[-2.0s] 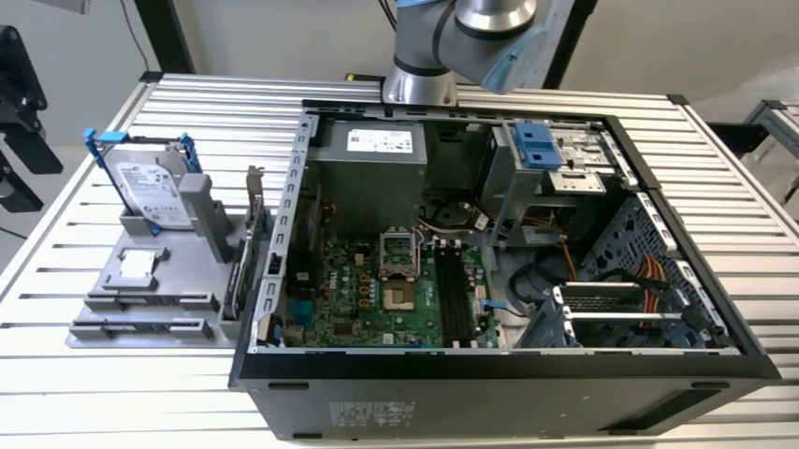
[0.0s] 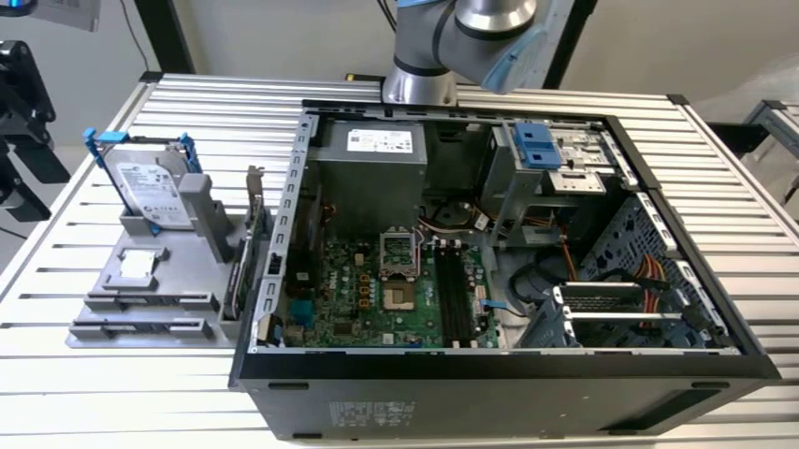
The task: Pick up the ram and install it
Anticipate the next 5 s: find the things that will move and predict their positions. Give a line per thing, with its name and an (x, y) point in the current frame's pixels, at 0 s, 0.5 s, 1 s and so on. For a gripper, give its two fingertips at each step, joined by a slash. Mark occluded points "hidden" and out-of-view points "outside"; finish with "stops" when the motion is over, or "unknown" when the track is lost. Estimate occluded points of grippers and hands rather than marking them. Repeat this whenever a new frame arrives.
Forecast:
gripper: (58, 149)/(17, 228) (60, 153)/(20, 231) (63, 156)/(23, 234) (65, 158)/(25, 236) (65, 159)/(26, 237) (66, 160)/(27, 238) (67, 163)/(29, 240) (69, 165)/(32, 243) (71, 168)/(34, 245) stops

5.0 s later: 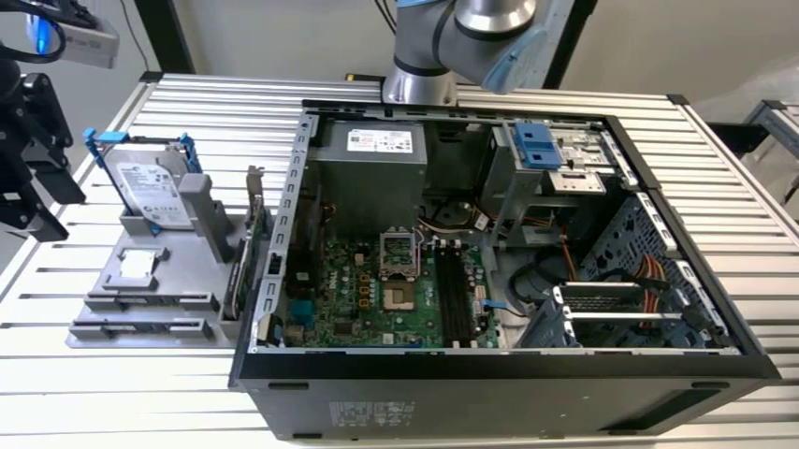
gripper: (74, 172)/(38, 249) (75, 174)/(39, 251) (76, 176)/(41, 253) (78, 178)/(43, 255) (79, 180)/(44, 257) (80, 182)/(46, 258) (81, 184)/(47, 260) stops

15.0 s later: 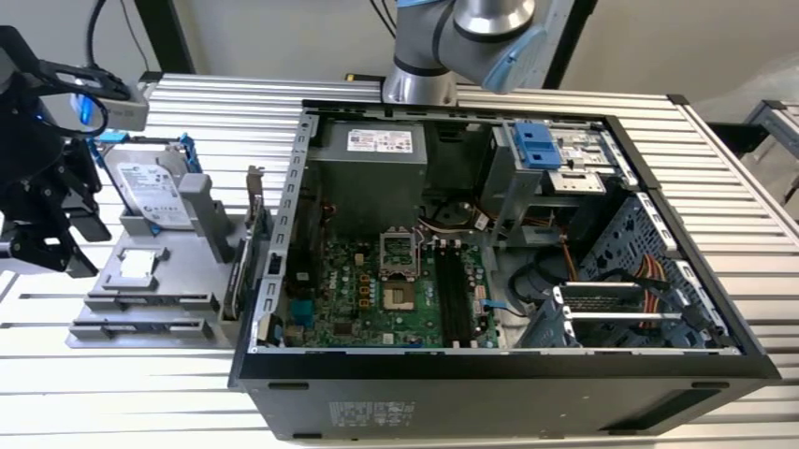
gripper: (100, 213)/(71, 287) (101, 215)/(72, 289) (102, 217)/(73, 291) (103, 219)/(74, 293) (104, 221)/(75, 295) (105, 223)/(77, 297) (106, 225)/(78, 299) (107, 228)/(79, 301) (108, 230)/(80, 303) (110, 233)/(82, 305) (111, 236)/(84, 308)

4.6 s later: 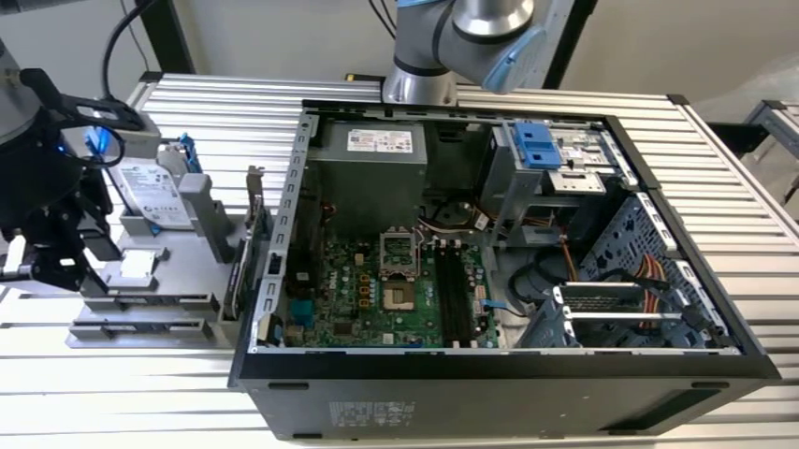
gripper: (110, 233)/(83, 306) (112, 237)/(84, 309) (113, 241)/(85, 313) (114, 243)/(86, 315) (115, 245)/(87, 316) (115, 247)/(88, 318) (116, 249)/(89, 321) (117, 253)/(90, 324) (119, 256)/(91, 327) (121, 260)/(92, 331) (124, 264)/(94, 334)

